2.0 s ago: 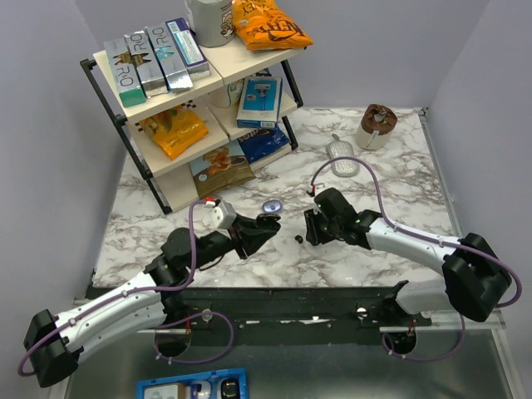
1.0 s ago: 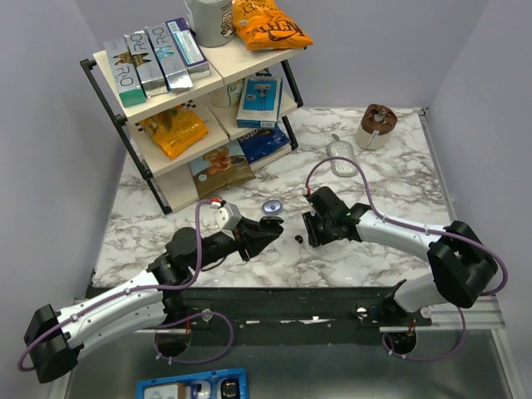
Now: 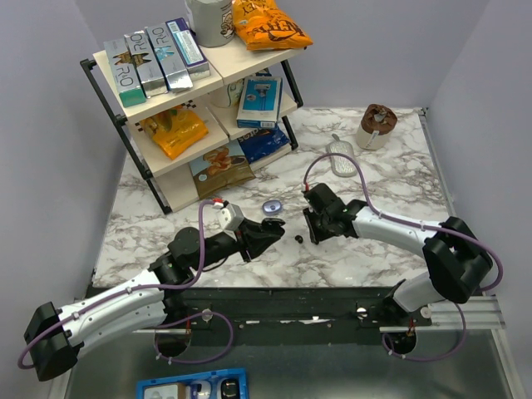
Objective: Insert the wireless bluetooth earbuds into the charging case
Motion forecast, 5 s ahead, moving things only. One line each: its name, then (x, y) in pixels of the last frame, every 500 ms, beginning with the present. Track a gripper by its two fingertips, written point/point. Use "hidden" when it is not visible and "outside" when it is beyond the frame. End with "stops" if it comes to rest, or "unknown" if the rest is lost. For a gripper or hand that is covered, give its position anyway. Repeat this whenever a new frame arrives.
black earbud: (316, 240) (316, 238) (316, 237) (316, 237) (316, 240) (316, 241) (316, 241) (317, 241) (315, 233) (309, 221) (310, 224)
robot's right gripper: (312, 237)/(317, 235) (310, 237)/(320, 233) (318, 223)/(324, 222) (313, 233)/(320, 232) (311, 237)/(316, 237) (311, 237)/(316, 237) (312, 238)/(315, 238) (314, 236)/(314, 236) (314, 229)/(314, 229) (306, 213)/(306, 213) (309, 214)/(309, 214)

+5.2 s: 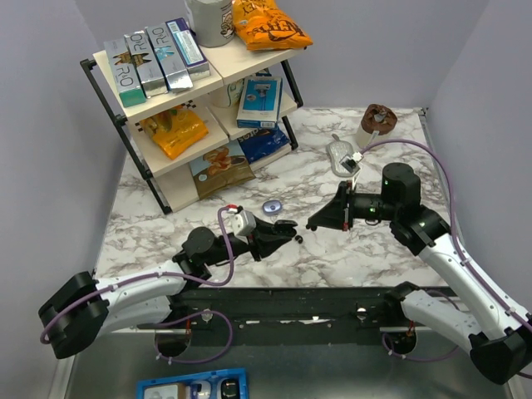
black charging case: (285, 226) (293, 228) (299, 229) (303, 230) stops
robot's left gripper: (289, 229)/(292, 237) (299, 229)/(301, 237) (303, 232)/(305, 240) (307, 233)/(308, 240) (310, 235)/(311, 243) (311, 235)/(311, 243) (310, 233)/(311, 240) stops
robot's right gripper: (309, 220)/(309, 220) (309, 226)/(309, 226) (308, 228)/(308, 228) (302, 225)/(302, 225) (298, 226)/(298, 226) (297, 226)/(297, 226) (298, 226)/(298, 226) (297, 226)/(297, 226) (297, 226)/(297, 225) (298, 226)/(299, 224) (299, 224)/(301, 220)

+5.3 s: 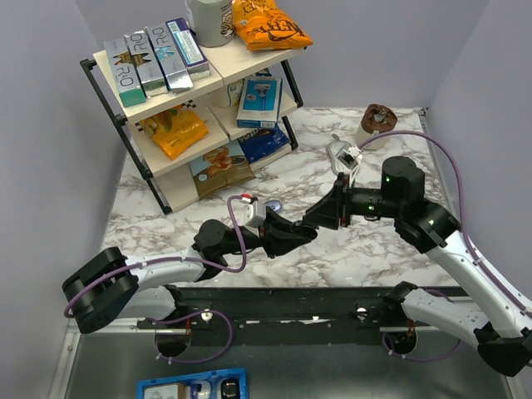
black charging case: (305, 229) (305, 229) (287, 225) (267, 225) (269, 226) (270, 227) (271, 228) (275, 227) (281, 224) (288, 222) (293, 228)
black earbud: hidden hidden (298, 239) (298, 239) (298, 239) (297, 239) (296, 240) (299, 239) (307, 236) (315, 234) (314, 236)
robot's left gripper: (310, 230)/(311, 238) (309, 233)/(310, 241) (290, 228)/(293, 235) (272, 229)/(275, 236) (274, 231)/(277, 237) (274, 231)/(278, 238) (275, 232)/(278, 238) (276, 232)/(279, 239) (275, 232)/(278, 238) (285, 217)/(287, 224) (296, 234)/(295, 242)
robot's right gripper: (303, 218)/(306, 213) (312, 220)/(315, 215) (311, 217)/(319, 211) (303, 232)/(312, 230) (302, 233)/(309, 231) (297, 234)/(305, 232) (294, 235)/(299, 233) (295, 237)/(296, 237) (304, 208)/(304, 208) (323, 221)/(323, 221) (316, 234)/(316, 234)

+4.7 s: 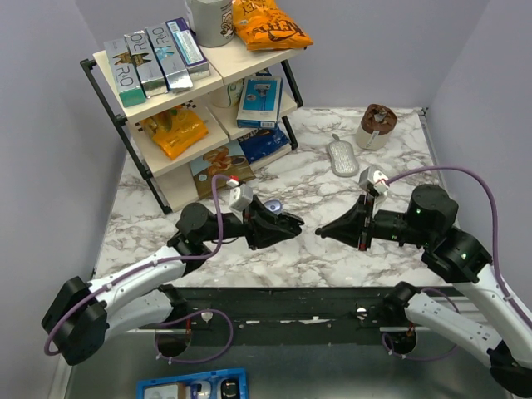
black charging case: (291, 221) (296, 233) (299, 234) (303, 235) (305, 235) (306, 234) (306, 232) (308, 230) (309, 231) (312, 235) (314, 237)
black earbud: (319, 233) (311, 239) (309, 240) (308, 241) hidden hidden hidden hidden hidden hidden hidden
robot's left gripper: (294, 226)/(294, 233) (299, 239)/(298, 247) (305, 239)/(304, 247) (308, 242)/(306, 250) (310, 243)/(308, 251) (311, 242)/(309, 249) (312, 240)/(310, 247) (313, 236)/(311, 243) (314, 238)/(312, 246) (315, 241)/(313, 249) (316, 244)/(314, 252)
robot's right gripper: (321, 229)/(321, 229) (313, 236)/(313, 236) (312, 238)/(312, 238) (312, 239)/(312, 239) (312, 237)/(312, 237) (314, 236)/(314, 236) (312, 239)/(312, 239) (313, 243)/(314, 230) (311, 229)/(313, 220) (310, 231)/(312, 218) (309, 213)/(312, 209)

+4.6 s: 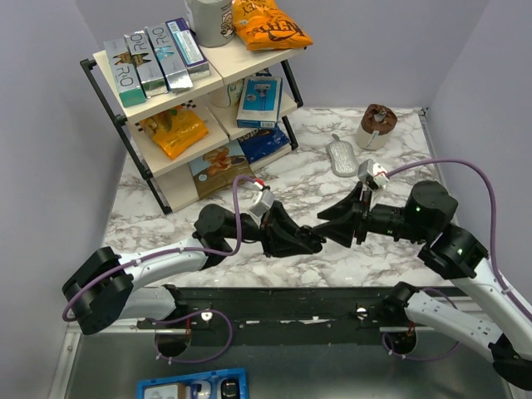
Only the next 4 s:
black charging case: (313, 236) (314, 237) (313, 239) (313, 236) (317, 225) (317, 216) (312, 214) stops
robot's left gripper: (315, 242)/(314, 249) (316, 244)/(314, 252) (317, 240)/(316, 248) (317, 238)/(316, 246) (316, 220)/(320, 223) (320, 216)/(324, 218) (312, 213)/(321, 215) (295, 215)/(306, 216) (262, 202)/(280, 203)
robot's right gripper: (314, 227)/(317, 215) (308, 216)/(311, 212) (307, 223)/(310, 218) (309, 224)/(313, 215) (322, 200)/(335, 196) (327, 201)/(340, 198) (330, 201)/(344, 198) (331, 201)/(344, 198) (330, 206)/(344, 203)

